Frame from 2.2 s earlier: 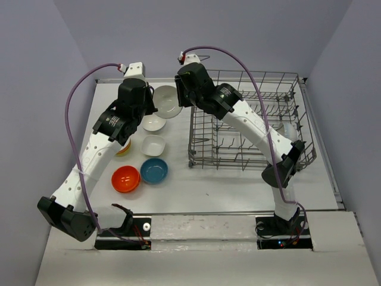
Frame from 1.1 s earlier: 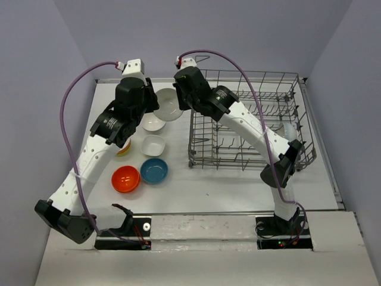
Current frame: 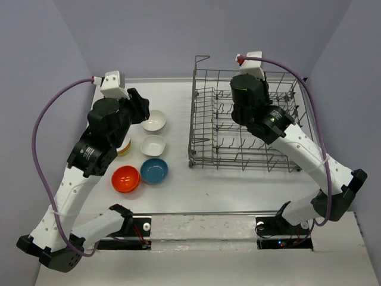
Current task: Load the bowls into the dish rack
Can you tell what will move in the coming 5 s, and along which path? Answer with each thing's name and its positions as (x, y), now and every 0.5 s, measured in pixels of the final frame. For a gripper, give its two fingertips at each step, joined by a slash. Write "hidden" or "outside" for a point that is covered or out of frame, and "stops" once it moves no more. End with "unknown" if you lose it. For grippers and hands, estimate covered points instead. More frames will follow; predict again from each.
round white bowl: hidden (283, 97) (281, 110) (281, 117) (282, 120) (281, 123) (281, 125) (279, 127) (278, 129) (276, 131) (274, 132)
robot's left gripper: (137, 101)/(148, 100) (147, 116)/(158, 116) (149, 120)/(159, 119) (150, 120)/(161, 119) (152, 121)/(162, 121) stops
robot's right gripper: (267, 83)/(268, 83) (292, 96)/(293, 96) (288, 105)/(288, 104) (287, 111)/(288, 110) (286, 114)/(287, 114) (285, 115)/(286, 115) (286, 117)/(286, 117) (283, 119)/(283, 118) (282, 121)/(282, 121) (278, 124)/(278, 124) (276, 125)/(277, 124)

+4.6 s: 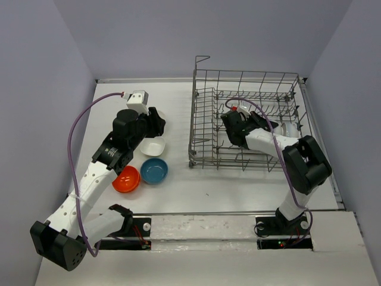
round white bowl: (276, 131) (274, 132) (273, 133) (270, 135) stops
robot's left gripper: (154, 121)/(164, 121) (155, 122)/(165, 122) (155, 122)/(165, 122) (155, 122)/(165, 122) (154, 122)/(164, 122) (148, 122)/(158, 122) (135, 123)/(145, 120) (133, 120)/(142, 117) (134, 121)/(143, 117) (137, 123)/(144, 120) (138, 125)/(145, 123)
robot's right gripper: (278, 124)/(278, 124) (275, 126)/(276, 124) (272, 127)/(276, 123) (269, 127)/(275, 123) (264, 128)/(271, 124) (262, 119)/(272, 117) (249, 107)/(262, 108) (250, 113)/(263, 114) (251, 118)/(264, 118) stops

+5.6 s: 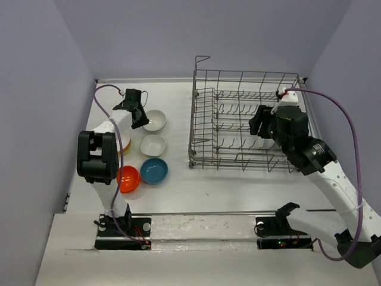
round white bowl: (154, 120) (155, 120) (153, 113) (150, 97) (165, 84) (187, 88) (204, 94) (209, 96) (212, 97) stops
robot's left gripper: (141, 126)/(145, 124) (144, 124)/(144, 124) (142, 119)/(142, 119) (137, 100)/(137, 100) (149, 86)/(149, 86) (170, 88)/(170, 88) (188, 92)/(188, 92) (194, 93)/(194, 93) stops
robot's right gripper: (251, 120)/(264, 121) (251, 120)/(264, 121) (248, 121)/(262, 122) (239, 116)/(252, 117) (216, 92)/(227, 93) (205, 85)/(217, 85) (213, 88)/(223, 89) (224, 89)/(231, 89) (227, 91)/(234, 91) (227, 91)/(233, 91) (225, 93)/(230, 93)

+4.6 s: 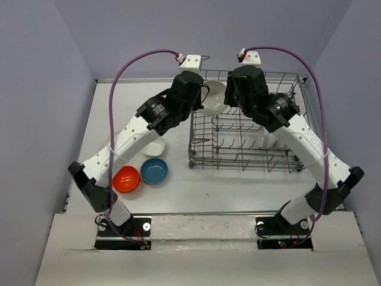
round white bowl: (213, 98) (213, 98) (211, 97) (210, 97) (214, 99) (245, 94) (258, 98) (258, 106) (257, 114) (259, 121) (258, 120)
robot's left gripper: (196, 95)/(196, 95) (195, 95)/(195, 95) (194, 94)/(194, 94) (193, 92)/(195, 92) (193, 88)/(198, 88) (166, 87)/(178, 87) (154, 109)/(166, 108) (149, 114)/(161, 114) (150, 113)/(162, 113) (155, 115)/(166, 116) (156, 118)/(167, 119)
robot's right gripper: (227, 91)/(233, 91) (225, 93)/(230, 93) (227, 93)/(228, 93) (226, 94)/(227, 94) (232, 95)/(232, 95) (267, 88)/(267, 88) (267, 95)/(268, 95) (263, 105)/(264, 104) (263, 110)/(264, 110) (260, 112)/(261, 112) (259, 109)/(259, 108)

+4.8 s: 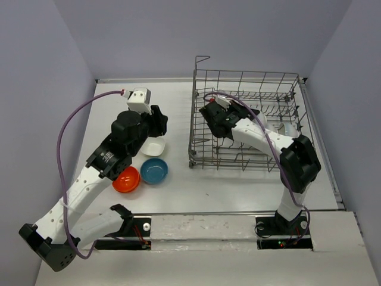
robot's left gripper: (155, 116)/(166, 117) (158, 118)/(169, 119) (162, 121)/(172, 122) (163, 121)/(174, 123) (164, 121)/(174, 122) (164, 121)/(174, 123) (164, 121)/(174, 123) (164, 121)/(175, 123) stops
robot's right gripper: (259, 110)/(259, 110) (259, 107)/(260, 107) (268, 109)/(269, 108) (266, 109)/(266, 109) (264, 109)/(264, 109) (263, 108)/(263, 108) (262, 108)/(263, 107) (261, 107)/(262, 106) (258, 108)/(258, 108) (258, 109)/(258, 109) (258, 112)/(258, 112)

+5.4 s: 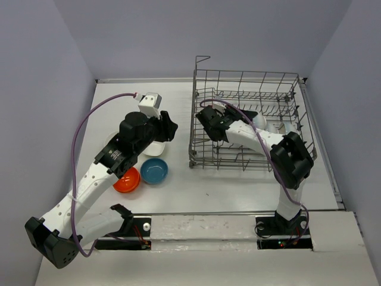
round white bowl: (257, 123) (257, 124) (256, 124) (254, 125) (253, 126) (252, 129) (250, 131) (248, 134) (248, 139) stops
robot's right gripper: (257, 112)/(257, 112) (255, 114)/(256, 113) (255, 114)/(255, 113) (253, 114)/(253, 113) (252, 118)/(253, 115) (252, 121)/(254, 117) (252, 127)/(256, 122) (249, 133)/(258, 129) (244, 138)/(256, 134) (238, 140)/(252, 136) (237, 132)/(254, 130)

